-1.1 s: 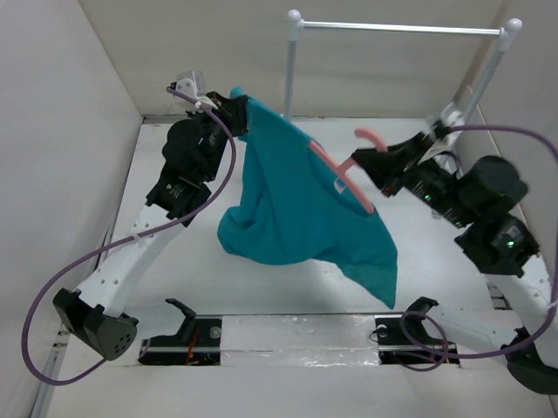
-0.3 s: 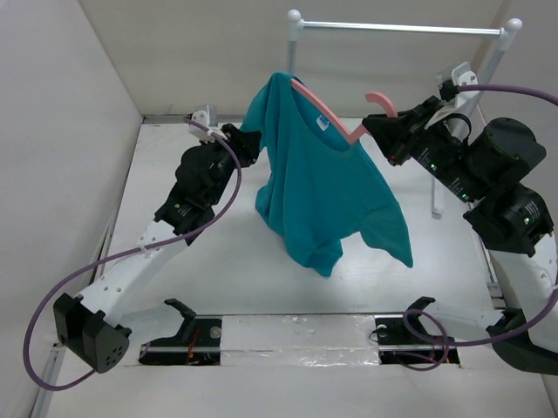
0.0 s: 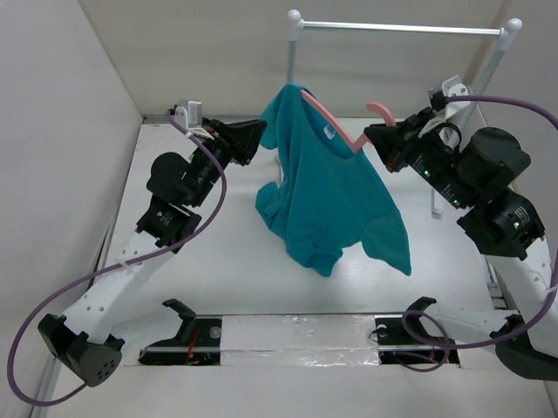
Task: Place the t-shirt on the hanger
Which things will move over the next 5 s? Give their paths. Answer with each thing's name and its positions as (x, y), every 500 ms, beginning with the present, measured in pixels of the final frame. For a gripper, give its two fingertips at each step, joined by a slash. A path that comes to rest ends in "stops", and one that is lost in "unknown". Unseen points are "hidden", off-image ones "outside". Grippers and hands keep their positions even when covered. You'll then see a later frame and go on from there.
teal t-shirt: (326, 187) (327, 181) (327, 175) (325, 174) (324, 173) (327, 167) (332, 159) (362, 154) (394, 139) (422, 134) (425, 130)
pink hanger: (350, 141) (351, 130) (351, 120) (350, 121) (348, 121) (356, 114) (366, 105) (410, 81) (446, 59) (482, 56) (475, 56)
robot's left gripper: (262, 121)/(264, 122) (339, 186)/(352, 195) (371, 238)/(391, 256) (384, 236)/(403, 251) (399, 251)/(399, 251) (403, 272)/(403, 272) (386, 263)/(400, 278) (286, 219)/(306, 227) (267, 226)/(285, 232) stops
robot's right gripper: (367, 125)/(369, 124) (369, 113)/(371, 112) (369, 105)/(371, 104) (363, 106)/(365, 106) (363, 106)/(364, 106) (361, 106)/(363, 105) (383, 89)/(385, 89) (427, 71)/(429, 71) (465, 43)/(467, 43) (498, 38)/(501, 39) (484, 44)/(486, 44)

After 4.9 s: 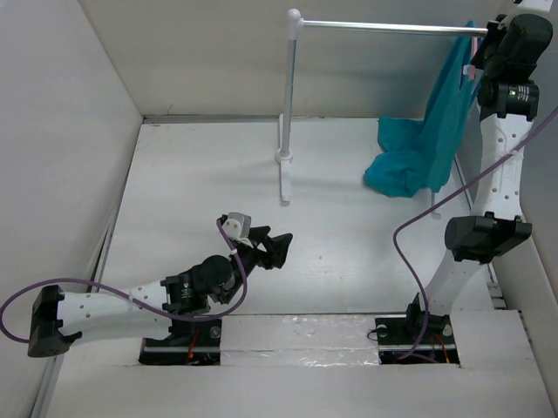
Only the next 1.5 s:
robot's left gripper: (270, 227)/(288, 233) (270, 227)/(287, 233) (261, 225)/(280, 229) (247, 211)/(265, 212)
robot's right gripper: (488, 40)/(490, 40) (474, 52)/(496, 58) (481, 59)/(520, 74) (439, 191)/(479, 167)

